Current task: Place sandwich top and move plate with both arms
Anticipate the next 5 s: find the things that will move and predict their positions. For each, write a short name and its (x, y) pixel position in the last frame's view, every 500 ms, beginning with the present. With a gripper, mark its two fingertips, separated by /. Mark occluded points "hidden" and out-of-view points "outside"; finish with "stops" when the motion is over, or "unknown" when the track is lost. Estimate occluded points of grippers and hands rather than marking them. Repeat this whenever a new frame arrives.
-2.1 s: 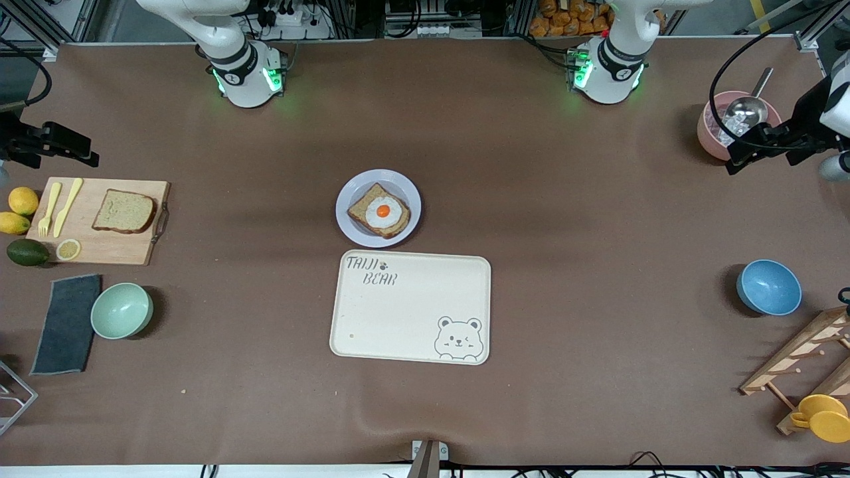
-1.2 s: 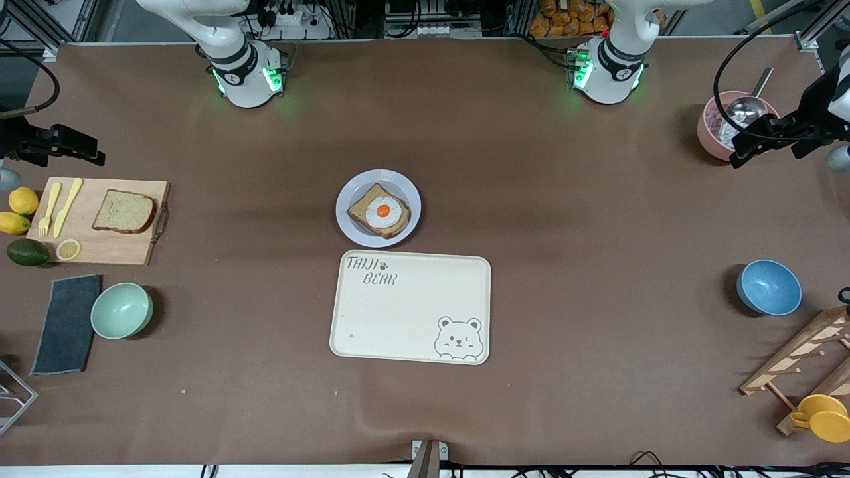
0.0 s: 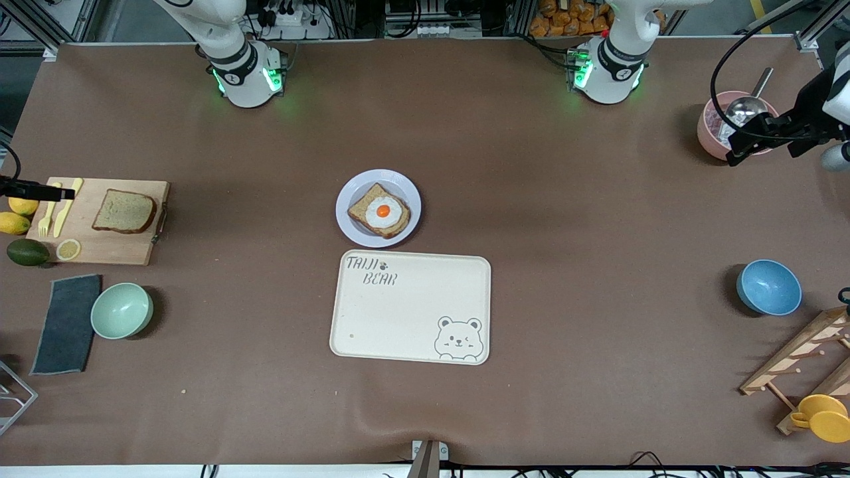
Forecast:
robot's left gripper: (731, 162)/(787, 153) (728, 159)/(784, 151) (726, 159)/(782, 150) (722, 158)/(778, 150) (697, 158)/(748, 154) (643, 186)/(687, 186) (580, 197)/(619, 200) (534, 199)/(567, 200) (513, 211)/(541, 212) (504, 219)/(529, 220) (496, 222)/(516, 222)
robot's right gripper: (38, 186)/(72, 194) (58, 193)/(90, 198) (62, 199)/(92, 203) (80, 204)/(108, 206) (85, 203)/(113, 204) (88, 202)/(116, 202) (87, 202)/(112, 202) (102, 203)/(108, 203) (104, 203)/(106, 203) (104, 208)/(106, 207) (88, 208)/(90, 207)

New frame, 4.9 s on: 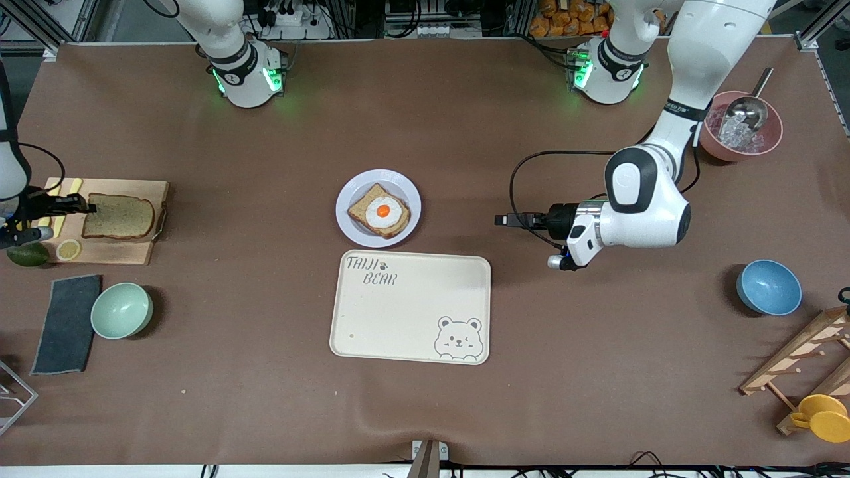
plain bread slice: (118, 216) (128, 215) (170, 216) (226, 216) (313, 214) (372, 213) (372, 215) (374, 215) hidden (375, 215) (375, 215)
robot's left gripper: (496, 221)/(517, 222) (488, 224)/(504, 226) (481, 216)/(492, 223) (470, 210)/(479, 218) (452, 205)/(459, 215) (439, 202)/(445, 212) (433, 204)/(438, 213) (424, 202)/(429, 210) (421, 203)/(426, 210) (415, 203)/(420, 210) (414, 204)/(417, 209)
robot's right gripper: (91, 209)/(93, 208) (93, 209)/(95, 208) (137, 223)/(139, 221) (205, 228)/(206, 225) (314, 221)/(314, 218) (374, 211)/(373, 209) (366, 231)/(364, 228) (370, 229)/(368, 226) (381, 239)/(364, 214) (285, 285)/(277, 245) (164, 289)/(179, 247)

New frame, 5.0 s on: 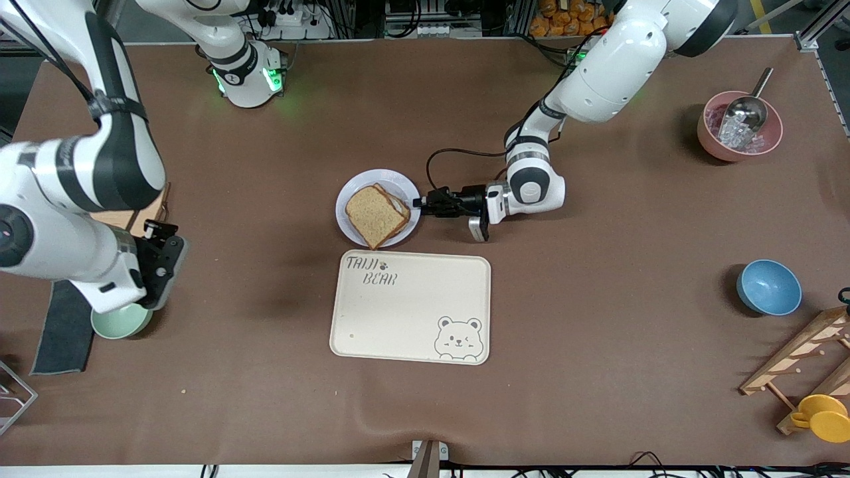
plain bread slice: (375, 215) (375, 215) (373, 215) (372, 215) (372, 215) (371, 216) (368, 220) (365, 224) (361, 227) (359, 228) (364, 239)
round white plate: (379, 208) (379, 208) (378, 208) (377, 208) (377, 208) (377, 209) (373, 212) (370, 216) (368, 220) (365, 220) (367, 231)
brown toast slice: (379, 211) (379, 211) (378, 211) (377, 211) (377, 211) (377, 212) (374, 216) (371, 220) (369, 224) (366, 224) (370, 235)
fried egg: (384, 212) (384, 212) (383, 212) (382, 212) (382, 212) (382, 213) (379, 216) (375, 220) (373, 224) (371, 224) (375, 234)
robot's left gripper: (414, 204)/(417, 209) (414, 205)/(417, 209) (414, 206)/(416, 208) (415, 207)/(415, 207) (415, 207)/(415, 207) (415, 207)/(415, 208) (412, 210)/(412, 211) (410, 216)/(410, 217) (407, 217)/(407, 218) (404, 216)/(404, 217) (409, 224)/(409, 225)
robot's right gripper: (158, 286)/(177, 245) (89, 232)/(140, 208) (63, 169)/(119, 161) (68, 168)/(120, 168) (56, 166)/(110, 165) (47, 158)/(102, 157) (46, 147)/(101, 146) (37, 147)/(92, 147) (32, 143)/(86, 144) (29, 146)/(84, 146) (24, 147)/(80, 148)

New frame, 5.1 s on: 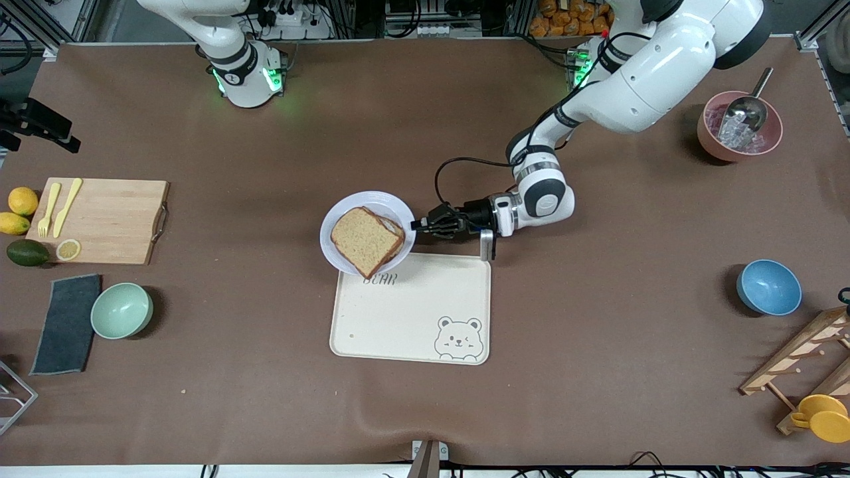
plain bread slice: (365, 242) (384, 263) (406, 285) (426, 306) (436, 316) stops
round white plate: (368, 234) (385, 253) (405, 273) (425, 292) (434, 302) stops
brown toast slice: (372, 238) (389, 258) (409, 279) (429, 297) (438, 306) stops
fried egg: (376, 236) (394, 256) (414, 276) (433, 295) (442, 304) stops
robot's left gripper: (412, 228)/(412, 229) (427, 245)/(428, 245) (454, 265)/(455, 266) (466, 282)/(466, 282) (475, 290)/(475, 291) (481, 286)/(484, 292) (494, 293)/(494, 298) (530, 295)/(533, 298) (567, 275)/(581, 275) (655, 245)/(693, 247) (742, 203)/(801, 205)
robot's right gripper: (21, 146)/(76, 148) (19, 146)/(75, 148) (20, 146)/(75, 148) (24, 147)/(78, 148) (21, 141)/(74, 144) (34, 140)/(88, 141) (37, 148)/(89, 149) (29, 149)/(82, 151) (36, 154)/(89, 156) stops

